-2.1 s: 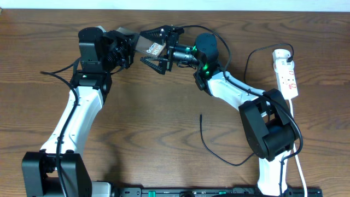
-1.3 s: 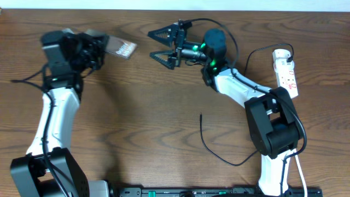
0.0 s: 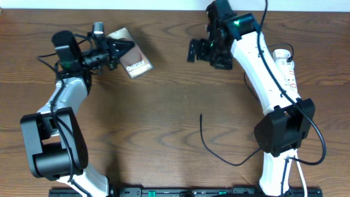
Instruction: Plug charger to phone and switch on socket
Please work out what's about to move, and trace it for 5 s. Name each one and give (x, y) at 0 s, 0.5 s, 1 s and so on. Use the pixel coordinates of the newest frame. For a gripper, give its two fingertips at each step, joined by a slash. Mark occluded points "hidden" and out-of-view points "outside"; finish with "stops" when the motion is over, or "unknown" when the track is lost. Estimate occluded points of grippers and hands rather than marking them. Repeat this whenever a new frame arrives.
Galaxy smartphone: (130, 53) (144, 62) (144, 63) (144, 63) (144, 63) (144, 63) (144, 63) (144, 63) (144, 62) (140, 61) (133, 60)
black charger cable: (261, 121) (261, 121) (261, 121) (261, 121) (261, 121) (261, 121) (261, 121) (261, 121) (261, 121) (261, 118) (257, 113)
robot's left gripper: (135, 45)/(135, 44) (151, 54)/(151, 54) (151, 55)/(151, 55) (151, 55)/(151, 55) (151, 55)/(151, 55) (151, 55)/(151, 55) (151, 55)/(151, 55) (151, 55)/(151, 55) (151, 55)/(151, 55) (146, 53)/(146, 53) (138, 51)/(138, 51)
robot's right gripper: (190, 62)/(216, 68) (192, 89)/(219, 86) (192, 111)/(216, 109) (194, 119)/(210, 118) (195, 122)/(210, 122) (197, 123)/(205, 123) (199, 123)/(204, 123) (200, 123)/(202, 123) (200, 123)/(200, 123) (204, 102)/(204, 102) (182, 81)/(182, 81)

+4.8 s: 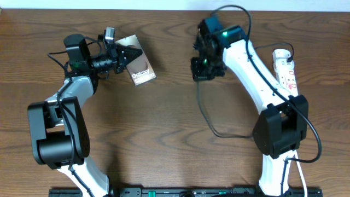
black charger cable: (259, 115) (253, 112) (248, 111) (241, 111) (239, 112) stops
robot's right gripper: (195, 79)/(195, 79) (173, 85)/(173, 85) (167, 93)/(167, 93) (154, 96)/(154, 96) (150, 96)/(150, 96) (150, 97)/(150, 97) (149, 95)/(149, 95) (149, 93)/(149, 93) (150, 91)/(150, 91) (152, 89)/(152, 89) (152, 89)/(152, 89)

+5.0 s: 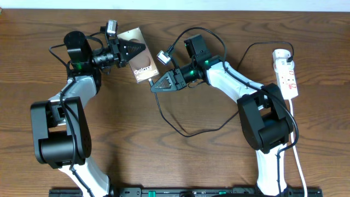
Galaxy smartphone: (138, 55) (138, 54) (138, 54) (139, 54) (139, 54) (140, 55) (140, 54) (140, 55) (141, 57) (139, 56) (115, 53)
black charger cable: (238, 112) (238, 112) (238, 112) (238, 112) (238, 112) (238, 112) (238, 112) (237, 112) (237, 112) (237, 112) (230, 106)
robot's left gripper: (144, 47)/(144, 46) (144, 46)/(144, 45) (144, 45)/(144, 45) (145, 46)/(145, 46) (146, 46)/(146, 46) (146, 48)/(146, 47) (146, 47)/(146, 47) (146, 46)/(146, 46) (148, 50)/(148, 49) (145, 48)/(145, 48) (120, 44)/(120, 44)
robot's right gripper: (152, 89)/(152, 89) (152, 89)/(152, 89) (152, 89)/(152, 89) (152, 89)/(152, 89) (152, 89)/(152, 89) (152, 90)/(152, 90) (151, 88)/(151, 88) (151, 87)/(151, 87) (151, 86)/(150, 86) (152, 85)/(151, 85) (162, 76)/(161, 77)

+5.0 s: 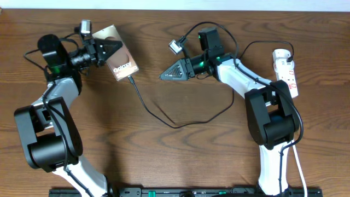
Galaxy smartphone: (115, 53) (116, 59) (121, 73) (130, 94) (133, 100) (133, 99) (133, 99) (134, 101) (134, 103) stops
black charger cable: (230, 106) (229, 107) (230, 114) (234, 124) (236, 125) (237, 126) (237, 126) stops
robot's left gripper: (120, 44)/(120, 44) (121, 52)/(121, 52) (125, 63)/(125, 63) (135, 89)/(135, 89) (135, 93)/(136, 93) (135, 94)/(136, 92) (134, 95)/(138, 89) (134, 99)/(140, 90) (132, 102)/(139, 92) (130, 106)/(138, 94) (128, 109)/(136, 97)
robot's right gripper: (162, 76)/(161, 77) (168, 77)/(177, 84) (197, 71)/(218, 73) (214, 70)/(240, 70) (216, 73)/(243, 73) stops

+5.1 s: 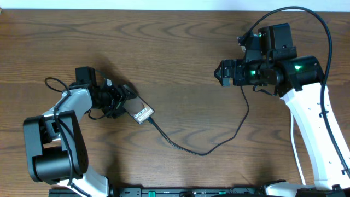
robot's left gripper: (127, 109)/(135, 97) (126, 111)/(134, 98) (124, 113)/(132, 100) (119, 114)/(130, 101) (103, 100)/(121, 87) (102, 99)/(121, 87) (101, 100)/(121, 88) stops
robot's right gripper: (216, 74)/(243, 73) (216, 74)/(243, 73) (216, 74)/(243, 73) (216, 74)/(243, 73) (233, 59)/(261, 61) (311, 39)/(339, 50) (300, 50)/(318, 60) (294, 57)/(310, 65) (281, 60)/(297, 67) (281, 62)/(297, 69) (280, 62)/(297, 70)

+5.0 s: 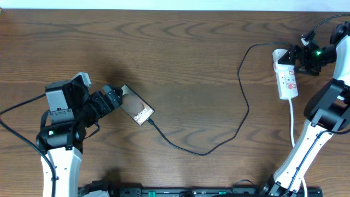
robot's right gripper: (280, 62)/(297, 70) (278, 62)/(295, 70) (277, 63)/(294, 71) (274, 63)/(291, 70) (274, 63)/(291, 70) (281, 59)/(299, 69) (312, 49)/(337, 61) (318, 23)/outside (308, 46)/(347, 56) (287, 87)/(322, 98) (274, 96)/(305, 108)

